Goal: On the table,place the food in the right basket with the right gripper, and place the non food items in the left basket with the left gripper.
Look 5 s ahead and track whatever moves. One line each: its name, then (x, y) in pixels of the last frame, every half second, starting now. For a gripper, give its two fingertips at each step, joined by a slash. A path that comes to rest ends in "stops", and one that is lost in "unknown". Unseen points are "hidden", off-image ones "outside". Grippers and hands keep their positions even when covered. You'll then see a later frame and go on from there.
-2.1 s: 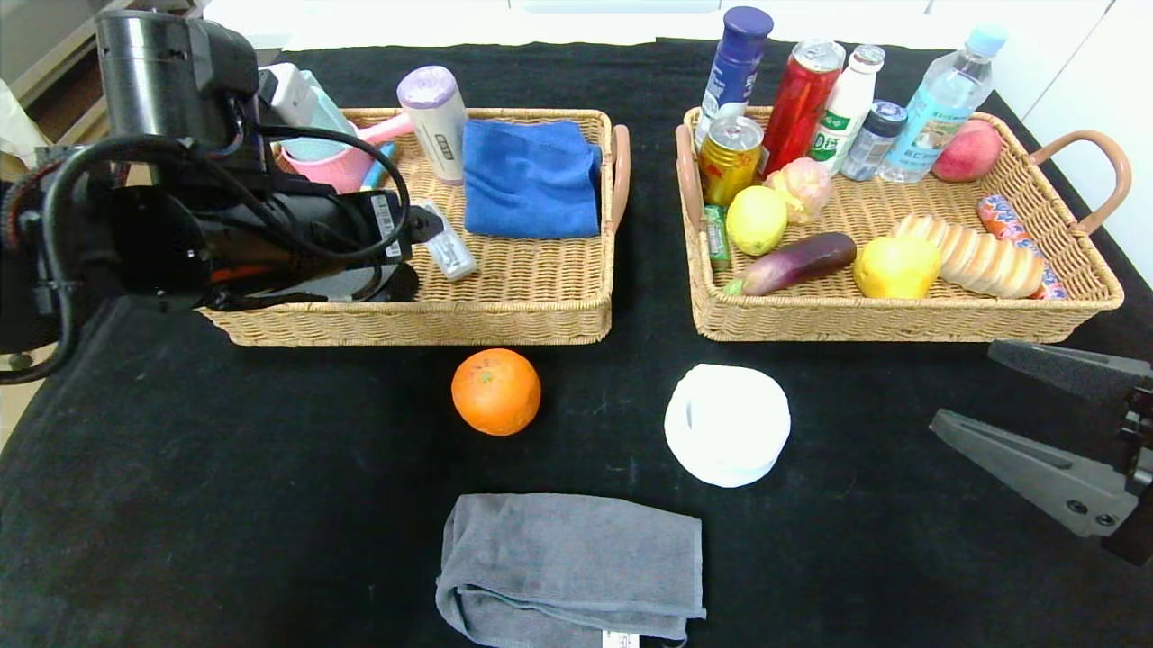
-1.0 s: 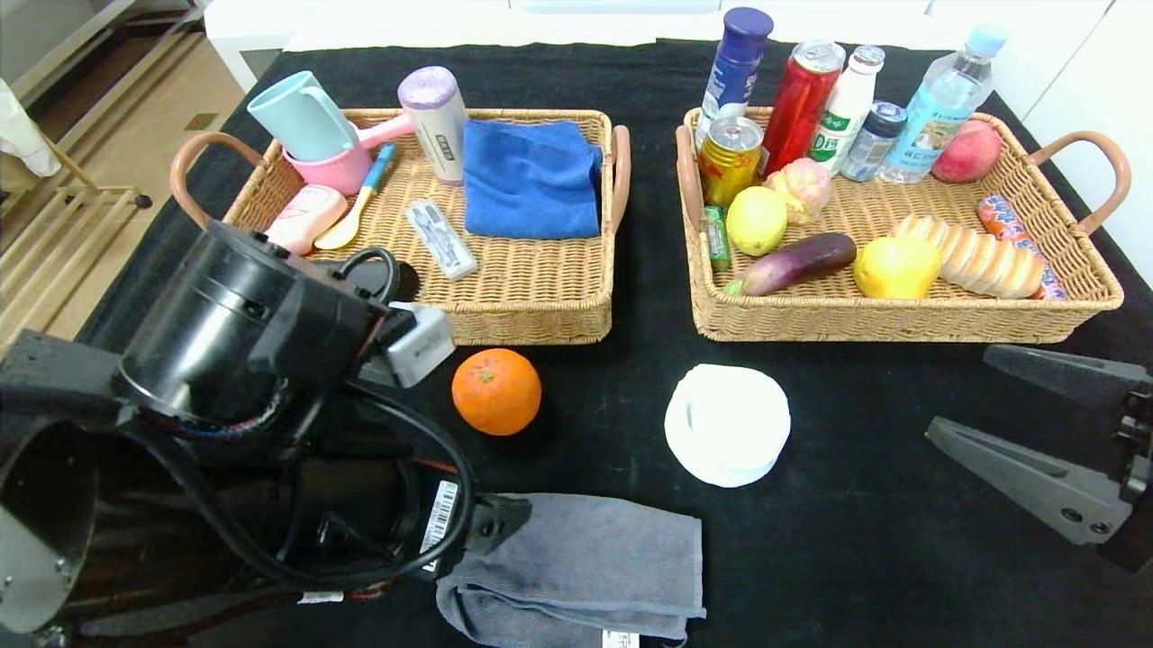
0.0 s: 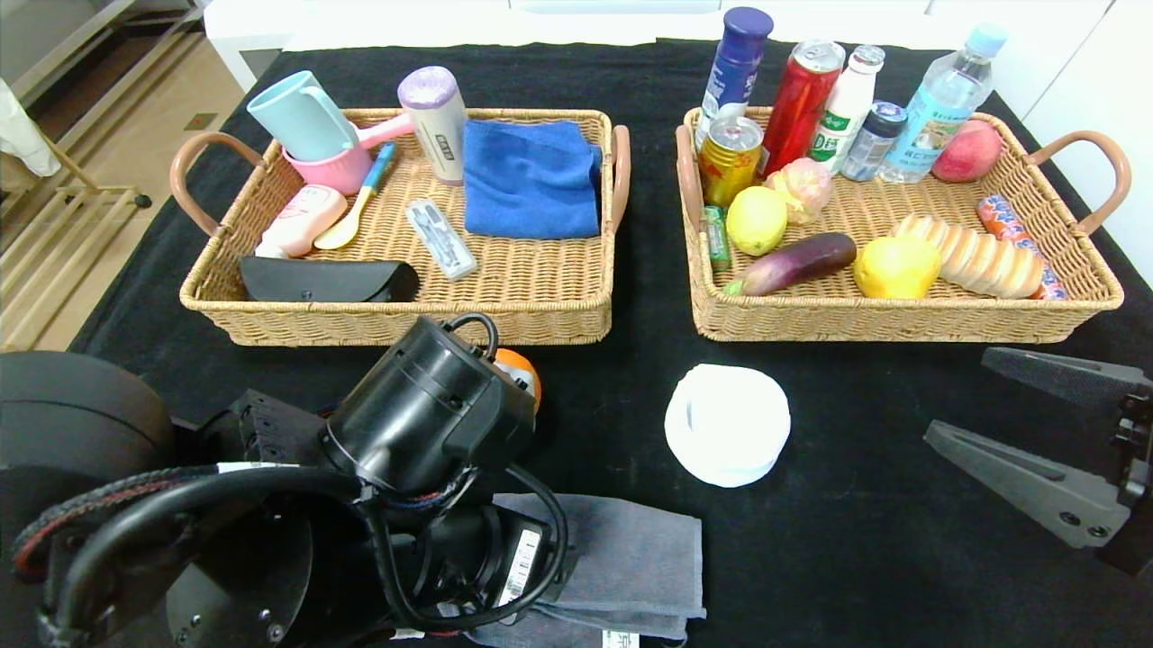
grey towel: (569, 572) (569, 579) (569, 585) (571, 585) (577, 587) (578, 587) (572, 580) (555, 566) (530, 544) (487, 497) (410, 418)
robot's left gripper: (456, 514)/(567, 553) (453, 547)/(562, 597) (457, 553)/(564, 599) (469, 561)/(553, 598) (485, 569)/(534, 590) (481, 570)/(530, 590) (486, 567)/(508, 576) (476, 553)/(490, 558) (456, 540)/(471, 544) (424, 488)/(440, 491) (344, 426)/(360, 426)

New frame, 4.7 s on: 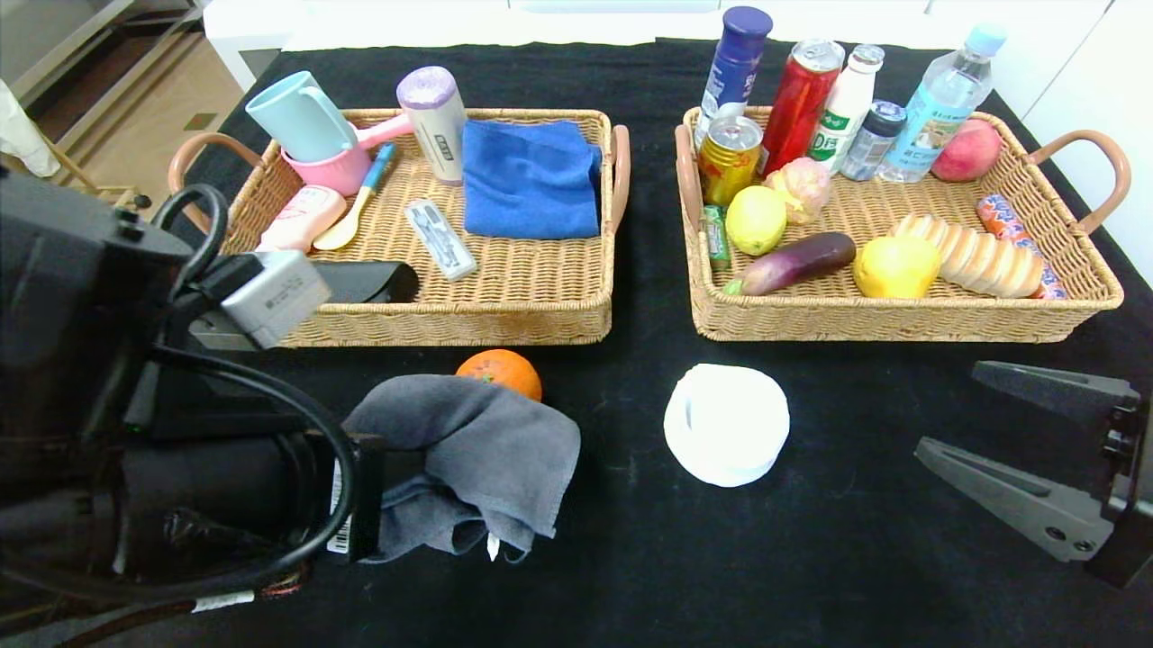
grey towel: (459, 464) (372, 372) (368, 217) (415, 175) (452, 180) (473, 187) (485, 204) (485, 240) (480, 248) stops
robot's left gripper: (391, 461)/(406, 462) (305, 373)/(321, 371) (315, 226)/(330, 223) (363, 184)/(378, 181) (408, 182)/(421, 181) (431, 185)/(444, 183) (425, 194)/(464, 190) (405, 201)/(481, 195) (379, 220)/(472, 215) (351, 264)/(454, 264) (381, 326)/(487, 339)

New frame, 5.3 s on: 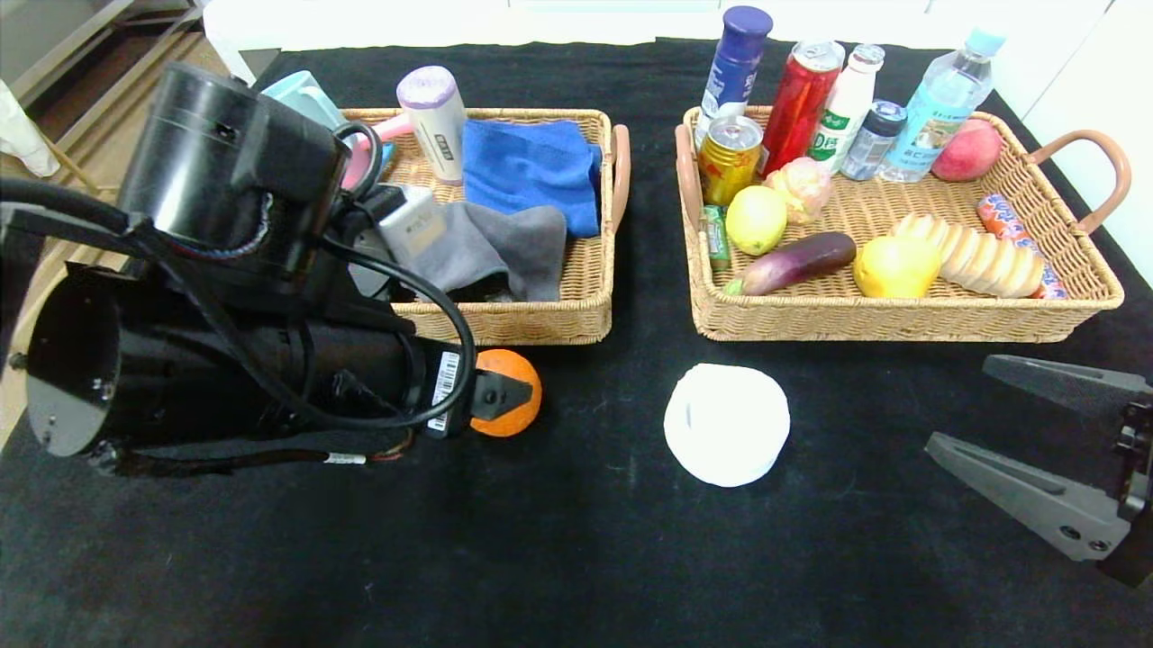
orange: (497, 392) (497, 392) (497, 392) (497, 392) (495, 392) (495, 385) (513, 379) (580, 376) (678, 396) (764, 431) (803, 460)
robot's left gripper: (413, 364)/(518, 388) (440, 378)/(541, 404) (454, 374)/(551, 398) (458, 375)/(548, 397) (470, 380)/(536, 395) (471, 381)/(537, 396) (478, 351)/(546, 364) (526, 364)/(601, 391) (642, 368)/(721, 402) (740, 412)/(822, 453) (777, 437)/(858, 482)
robot's right gripper: (940, 440)/(994, 365) (942, 438)/(996, 364) (942, 438)/(996, 364) (946, 435)/(1000, 360) (946, 434)/(1000, 360) (949, 435)/(1003, 360) (960, 432)/(1013, 358) (996, 423)/(1047, 362) (1046, 376)/(1102, 326) (1109, 349)/outside outside

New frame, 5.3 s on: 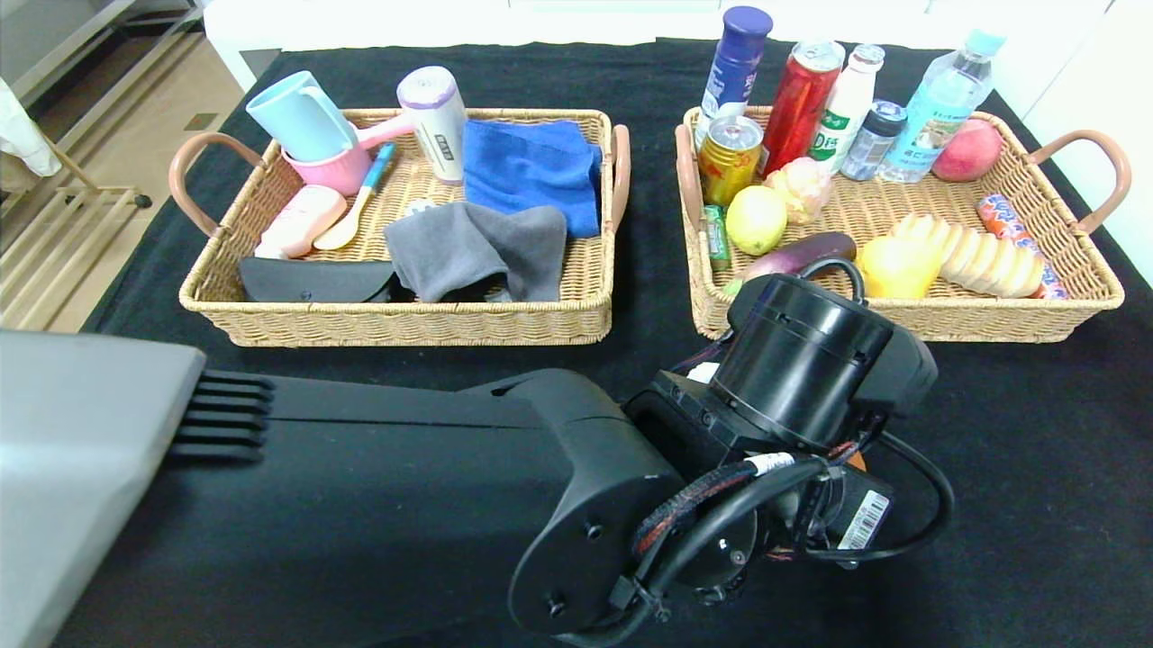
orange: (823, 475) (835, 495) (844, 508) hidden hidden hidden hidden (782, 586) (740, 642) (771, 621) (766, 626)
robot's left gripper: (779, 440)/(860, 486) (788, 446)/(874, 497) (795, 453)/(879, 505) (794, 455)/(875, 507) (785, 451)/(887, 515) (781, 456)/(896, 531) (747, 461)/(873, 549) (693, 419)/(821, 498) (637, 376)/(756, 435) (591, 351)/(696, 391) (589, 348)/(687, 381)

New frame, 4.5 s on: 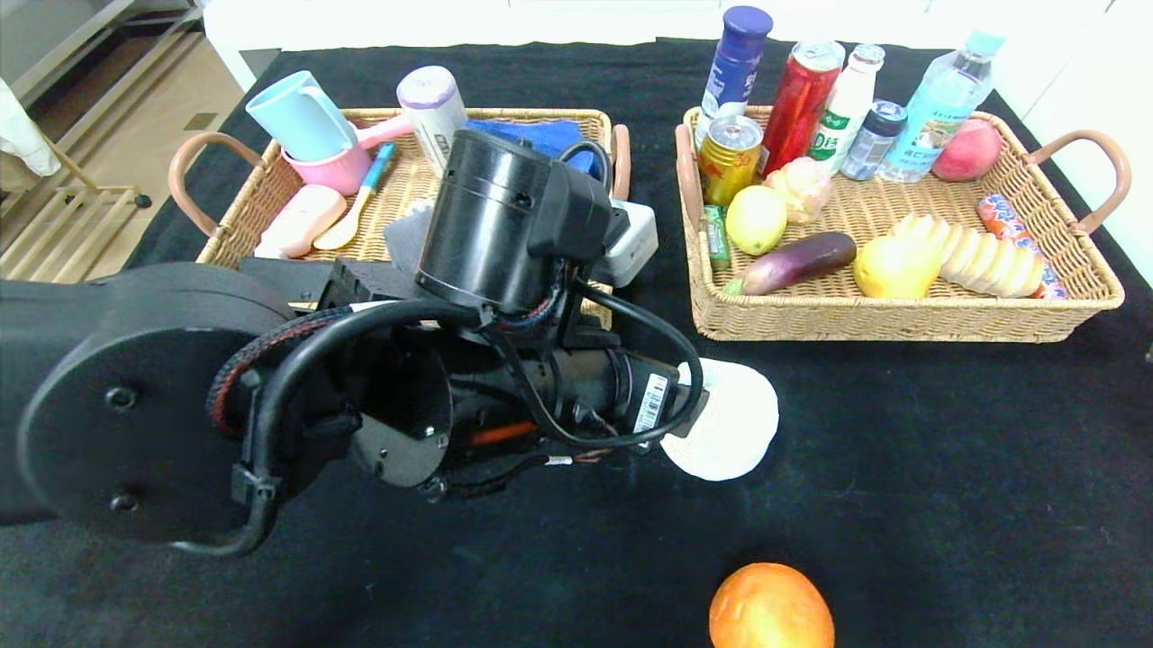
orange: (771, 621) (767, 625) (762, 630) (754, 642) stops
round white container: (717, 419) (717, 419) (717, 419) (717, 419) (708, 412) (698, 403) (701, 403) (716, 408) (620, 346) (515, 278) (414, 215)
robot's left gripper: (592, 351)/(698, 393) (589, 348)/(686, 382) (600, 346)/(693, 377) (606, 354)/(697, 387) (631, 365)/(670, 379) (648, 375)/(653, 377) (652, 378)/(658, 380) (660, 370)/(666, 372) (586, 305)/(592, 307) (458, 225)/(464, 225) (334, 203)/(340, 202)
robot's right gripper: outside outside outside outside outside outside outside outside outside outside (1151, 370)/outside

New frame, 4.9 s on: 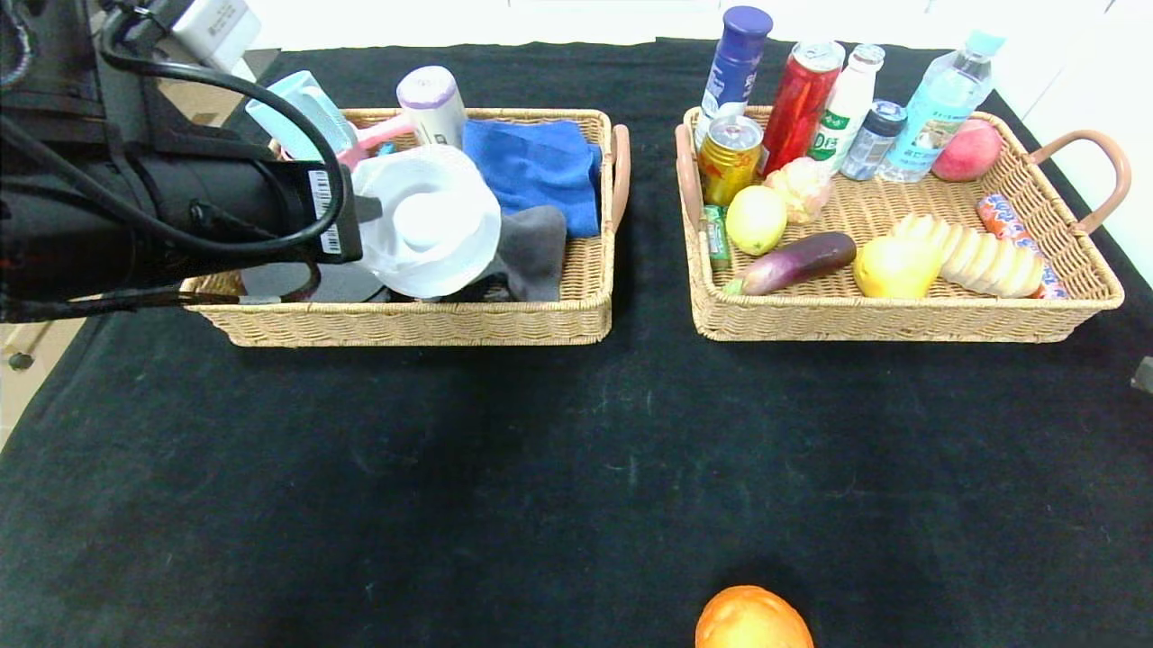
round white container: (425, 220) (342, 186) (346, 182) (358, 215) (362, 223) stops
robot's left gripper: (350, 206)/(356, 206) (278, 181)/(284, 180) (291, 179)/(297, 179) (279, 183)/(300, 181) (259, 196)/(328, 189) (262, 212)/(347, 205) (326, 282)/(415, 288) (367, 399)/(450, 481) (359, 488)/(425, 616) (346, 461)/(417, 589) (318, 444)/(392, 579)
robot's right gripper: (1151, 369)/outside (1150, 373)/outside (1151, 370)/outside (1150, 372)/outside (1150, 373)/outside (1150, 373)/outside outside (1117, 404)/outside (1014, 450)/(1097, 419) (871, 474)/(991, 464) (723, 552)/(859, 554)

